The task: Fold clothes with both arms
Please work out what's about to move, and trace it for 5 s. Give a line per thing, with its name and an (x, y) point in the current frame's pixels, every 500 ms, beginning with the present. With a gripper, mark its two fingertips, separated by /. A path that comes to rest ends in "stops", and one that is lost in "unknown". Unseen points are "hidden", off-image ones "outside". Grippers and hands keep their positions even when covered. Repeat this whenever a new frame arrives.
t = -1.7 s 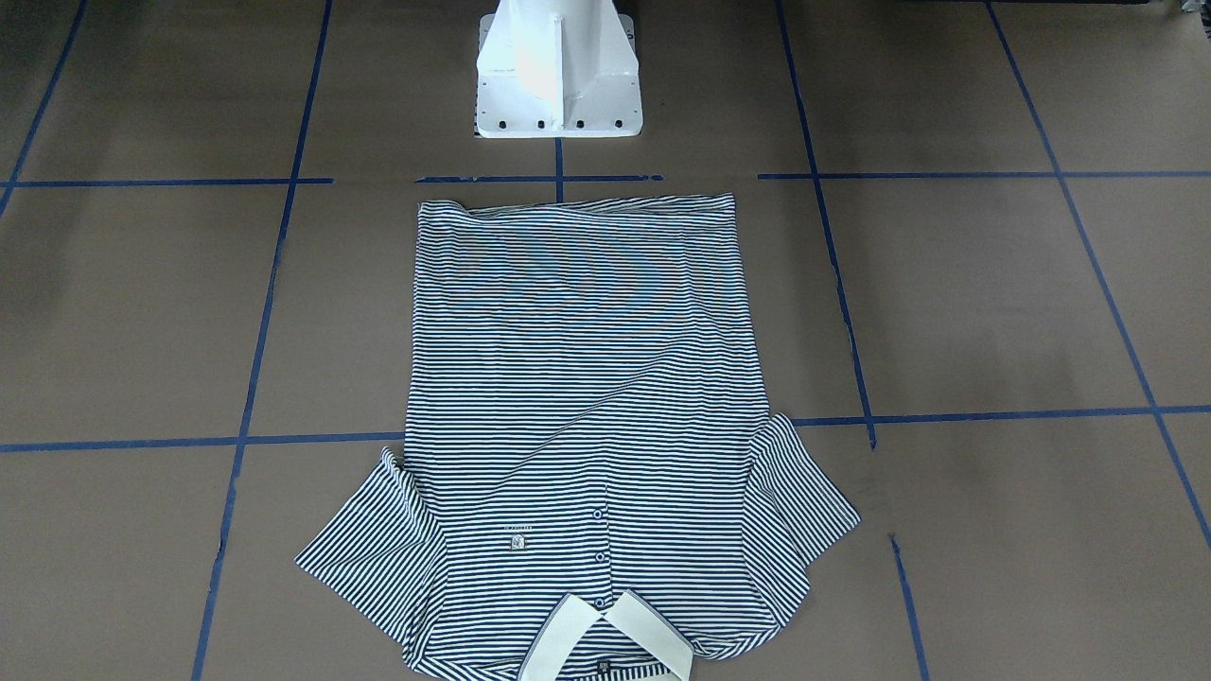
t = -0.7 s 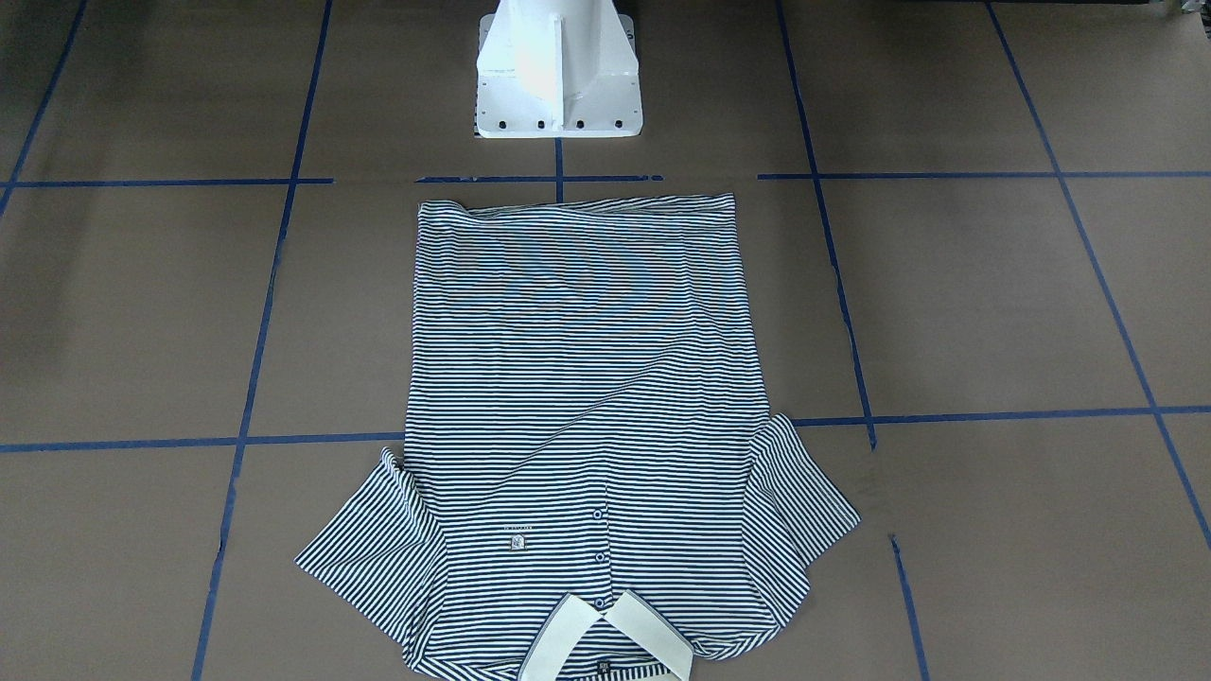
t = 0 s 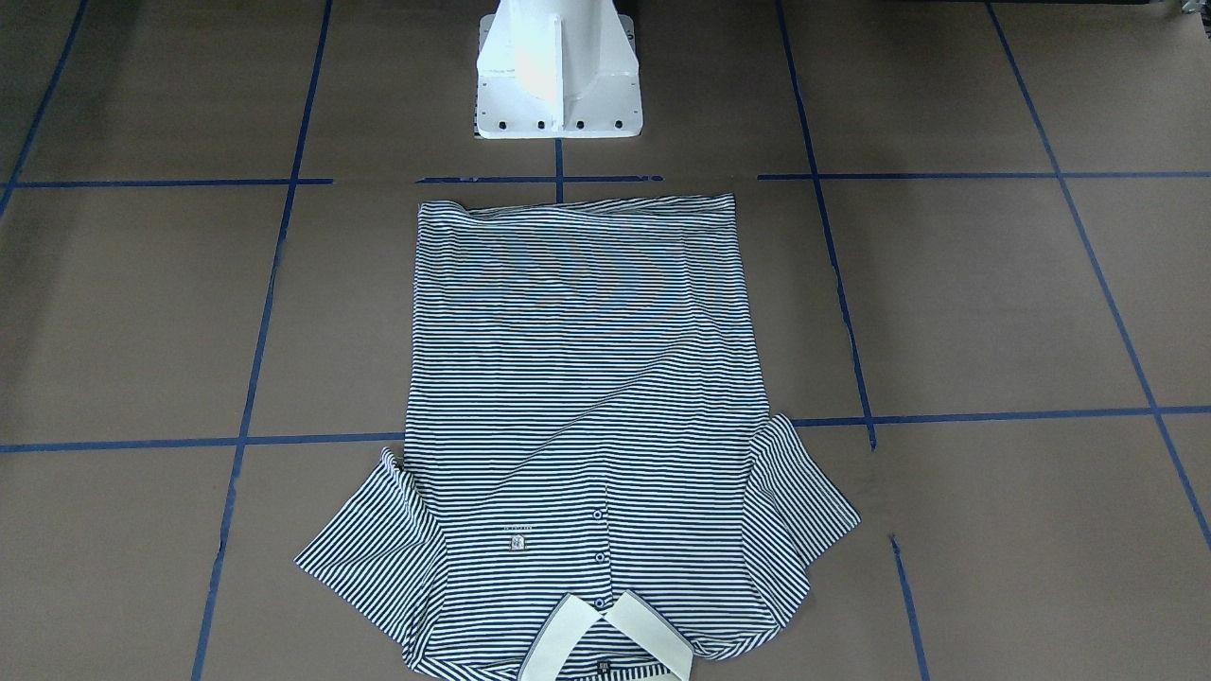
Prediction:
robot's right gripper: outside outside (179, 520)/(99, 527) (297, 555)/(239, 555) (325, 561)/(273, 560) (334, 561)/(287, 560) (324, 563)/(302, 562) (336, 563)/(335, 563) (432, 547)/(431, 546) (496, 538)/(495, 538) (516, 532)/(499, 527)

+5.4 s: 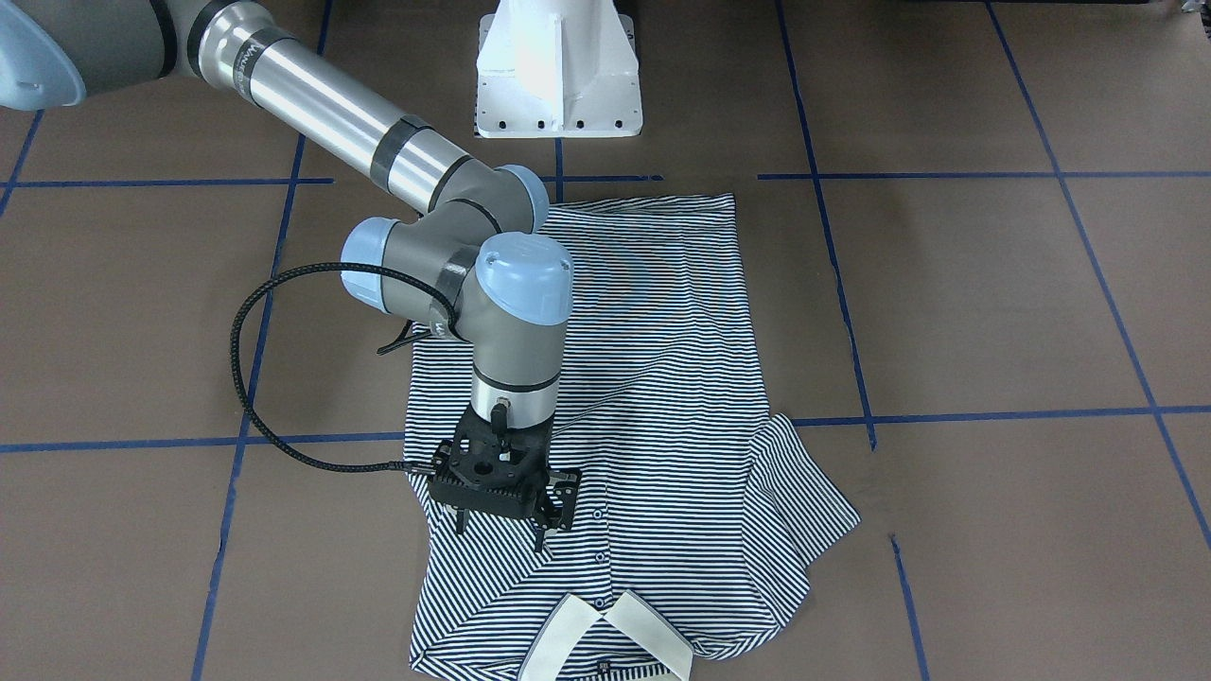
robot's left gripper: outside (1147, 419)/(1060, 372) (996, 472)/(924, 450) (908, 514)/(855, 507) (885, 531)/(838, 527) (878, 536)/(836, 534) (870, 534)/(831, 532) (854, 533)/(836, 532) (832, 523)/(831, 523) (788, 488)/(786, 488) (689, 493)/(688, 493)
robot's right gripper: (535, 545)/(468, 529) (453, 553)/(364, 546) (219, 524)/(120, 543) (150, 497)/(51, 520) (143, 495)/(45, 517) stops

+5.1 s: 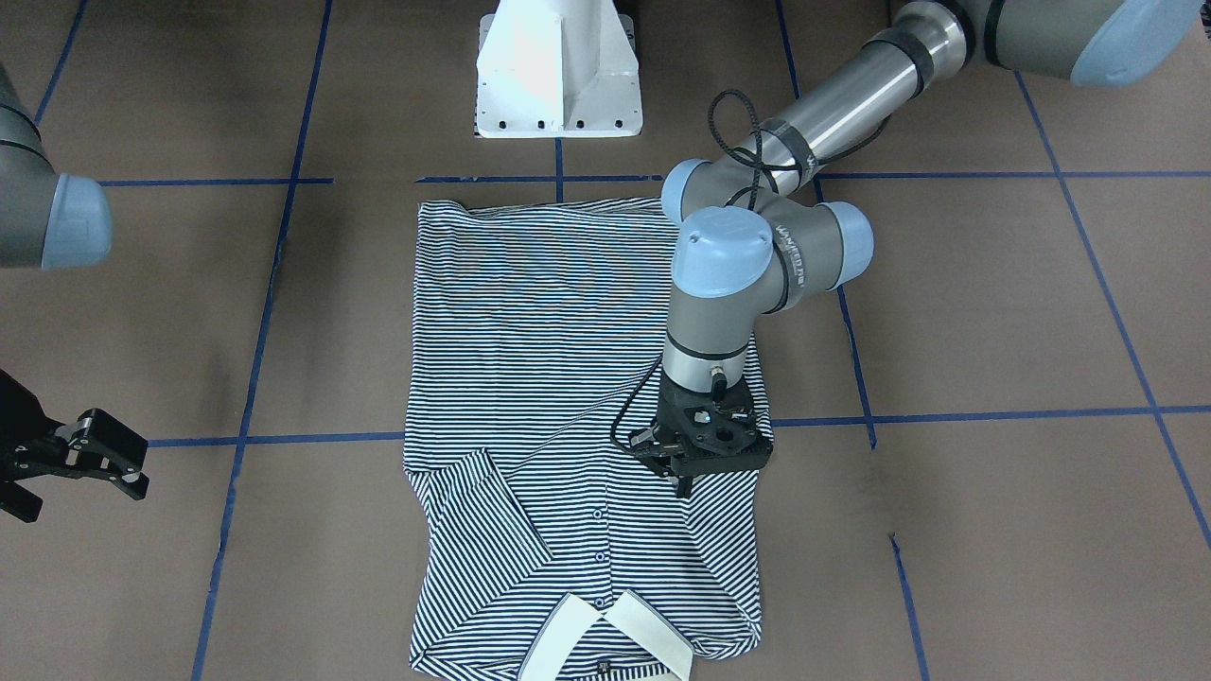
robot's left gripper: (679, 496)/(673, 497) (688, 478)/(627, 477) (722, 380)/(648, 367) (731, 254)/(663, 236) (722, 212)/(666, 206) (731, 207)/(703, 209) (737, 209)/(709, 212) (738, 210)/(710, 213) (734, 211)/(713, 213) (722, 210)/(721, 211) (714, 207)/(713, 207)
robot's right gripper: (143, 491)/(45, 511) (172, 469)/(77, 488) (266, 331)/(192, 333) (384, 225)/(327, 221) (425, 195)/(382, 190) (428, 195)/(383, 189) (428, 195)/(383, 189) (428, 195)/(382, 189) (427, 196)/(381, 190) (426, 198)/(381, 191) (432, 207)/(395, 198)

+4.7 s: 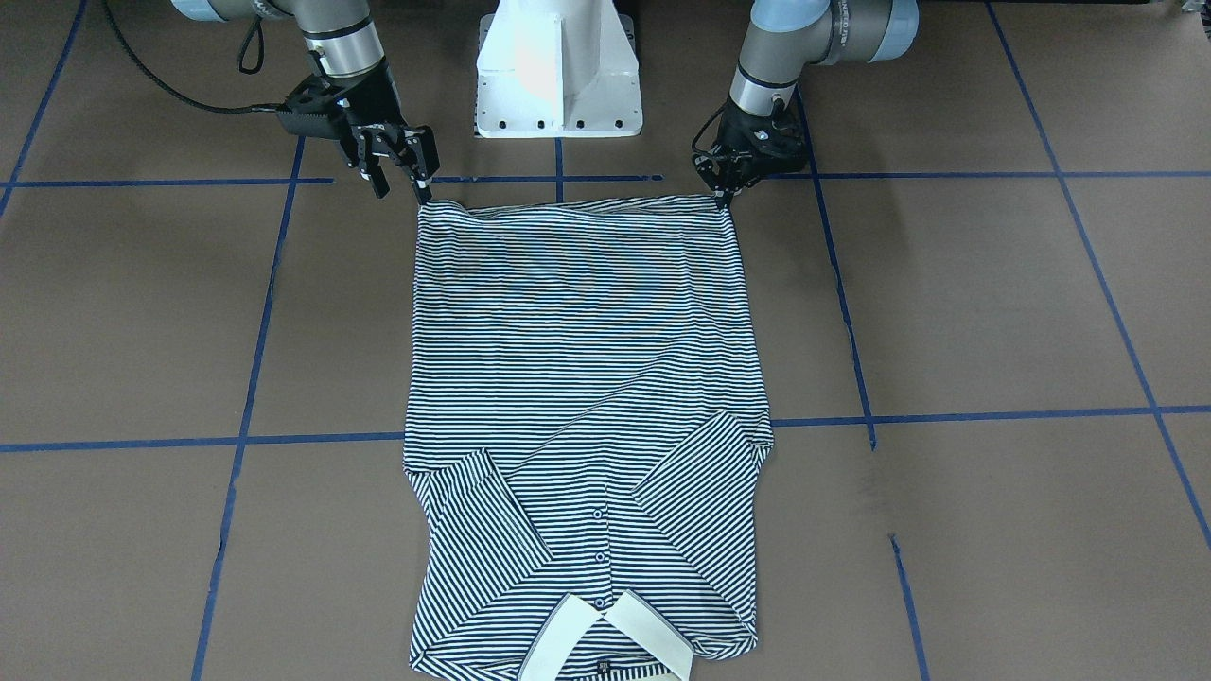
striped polo shirt: (585, 443) (585, 443) (585, 443) (585, 443) (585, 443) (581, 405) (574, 320) (575, 329) (581, 373) (585, 387) (589, 401)
robot's left gripper: (719, 209)/(718, 209) (711, 206)/(710, 206) (708, 205)/(707, 205) (708, 204)/(707, 204) (708, 204)/(707, 204) (705, 187)/(704, 187) (715, 70)/(714, 70) (717, 70)/(716, 70) (761, 197)/(760, 197) (775, 314)/(773, 314) (791, 404)/(790, 404)
robot's right gripper: (428, 202)/(386, 195) (435, 205)/(401, 196) (438, 207)/(405, 198) (445, 212)/(417, 204) (436, 214)/(425, 211) (424, 206)/(424, 206) (370, 100)/(370, 100) (363, 86)/(363, 86) (373, 222)/(373, 222) (384, 386)/(384, 386) (404, 470)/(404, 470)

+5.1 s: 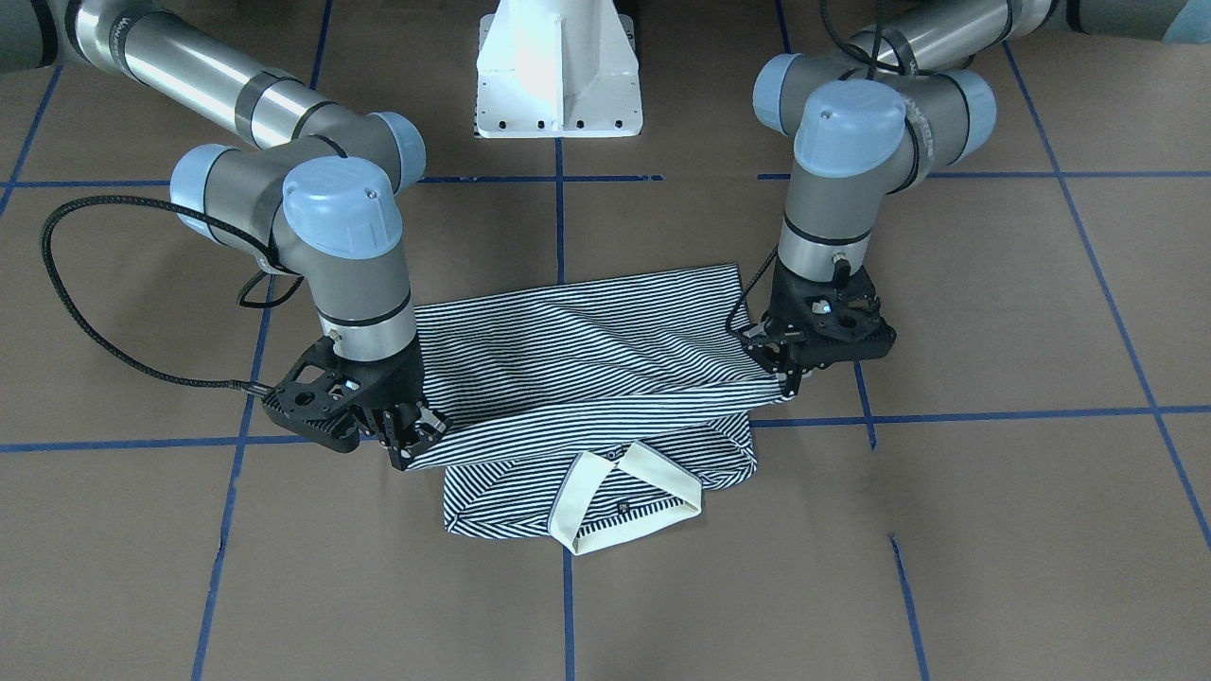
striped polo shirt: (590, 405) (587, 405) (587, 405) (587, 405) (587, 405) (587, 405) (587, 405) (594, 407) (601, 408) (608, 410) (642, 436)
robot's left gripper: (794, 417)/(793, 417) (798, 433)/(795, 434) (812, 431)/(774, 431) (831, 393)/(757, 387) (795, 320)/(731, 311) (755, 298)/(719, 296) (745, 290)/(713, 288) (728, 283)/(713, 282) (735, 284)/(735, 283) (824, 353)/(823, 353) (886, 501)/(885, 501)
robot's right gripper: (402, 478)/(402, 478) (394, 486)/(394, 486) (404, 493)/(378, 483) (386, 497)/(313, 482) (356, 478)/(277, 469) stops

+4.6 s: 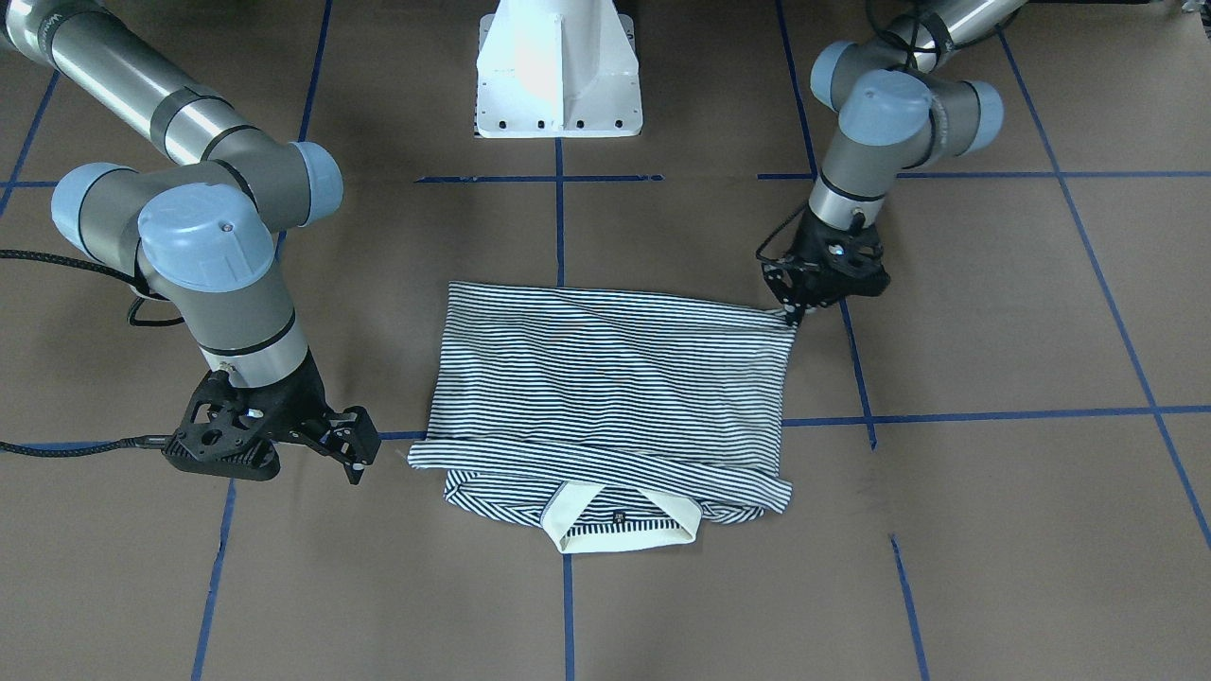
striped polo shirt: (609, 411) (646, 440) (683, 469) (704, 486) (704, 486) (696, 486) (678, 484) (660, 483) (607, 471) (560, 459) (551, 456)
robot's left gripper: (836, 367)/(835, 367) (891, 518)/(890, 518) (943, 578)/(934, 577) (1009, 573)/(929, 556) (1011, 570)/(928, 552) (1011, 570)/(928, 552) (1010, 569)/(927, 552) (1004, 569)/(921, 551) (995, 567)/(912, 548) (976, 561)/(895, 543) (966, 558)/(886, 539)
robot's right gripper: (356, 477)/(277, 467) (353, 477)/(274, 467) (357, 476)/(279, 465) (444, 487)/(377, 468) (552, 525)/(503, 504) (578, 520)/(536, 502) (568, 512)/(548, 503) (539, 495)/(535, 493) (443, 437)/(439, 436) (406, 407)/(401, 406) (432, 384)/(385, 376)

